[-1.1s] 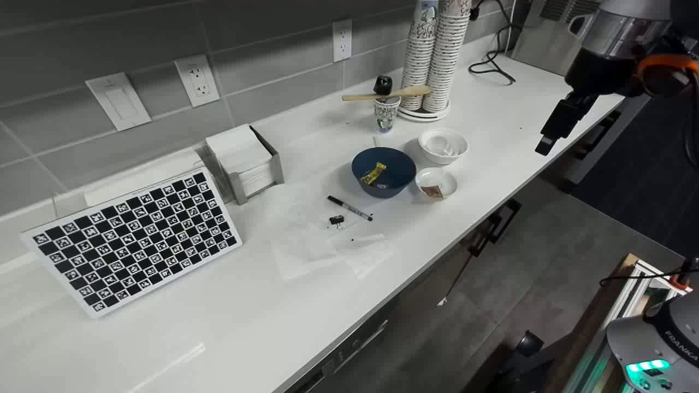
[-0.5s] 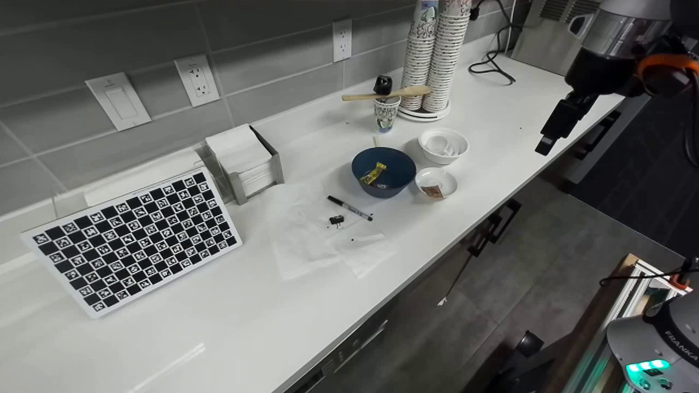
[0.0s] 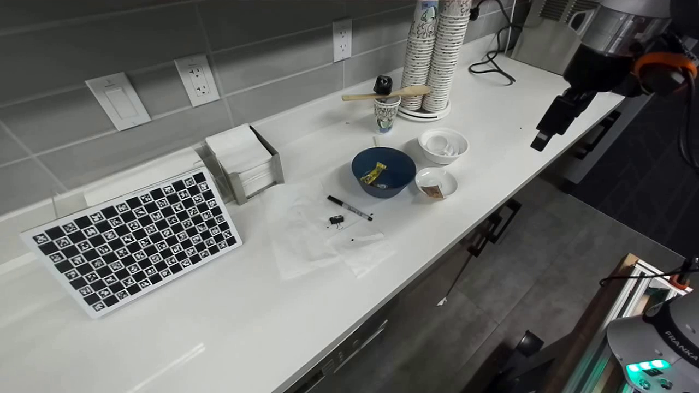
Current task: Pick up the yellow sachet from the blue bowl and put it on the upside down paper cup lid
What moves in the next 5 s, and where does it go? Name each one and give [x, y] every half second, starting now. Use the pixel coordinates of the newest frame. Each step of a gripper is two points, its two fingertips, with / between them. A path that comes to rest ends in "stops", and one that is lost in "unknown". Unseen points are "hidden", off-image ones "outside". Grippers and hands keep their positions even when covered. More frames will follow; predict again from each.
yellow sachet: [374, 174] [374, 174] [374, 174] [374, 174] [374, 174] [373, 173] [371, 171] [371, 171] [371, 170] [374, 165] [395, 168]
gripper: [557, 132]/[537, 147] [504, 109]/[476, 117] [439, 132]/[412, 139] [424, 139]/[395, 143] [412, 153]/[381, 148] [392, 163]/[368, 153] [381, 165]/[372, 158] [384, 171]/[370, 161] [380, 172]/[374, 167] [378, 166]/[378, 166] [397, 151]/[397, 151]

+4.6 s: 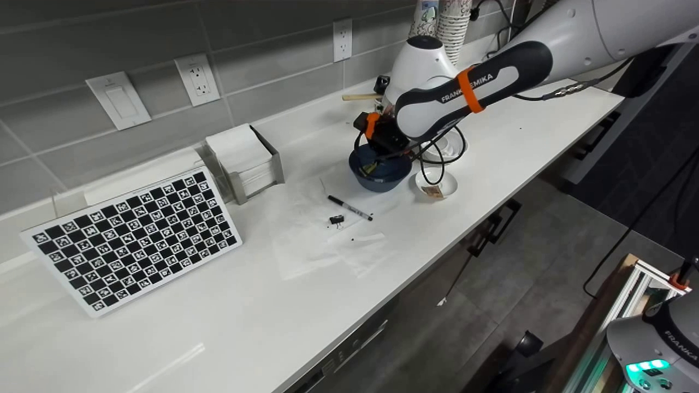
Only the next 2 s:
yellow sachet: [375, 164] [400, 169] [425, 175] [445, 179] [446, 181]
gripper: [378, 162]/[378, 162] [409, 152]/[409, 152] [449, 161]/[449, 161] [459, 170]/[454, 166] [469, 181]/[446, 169]

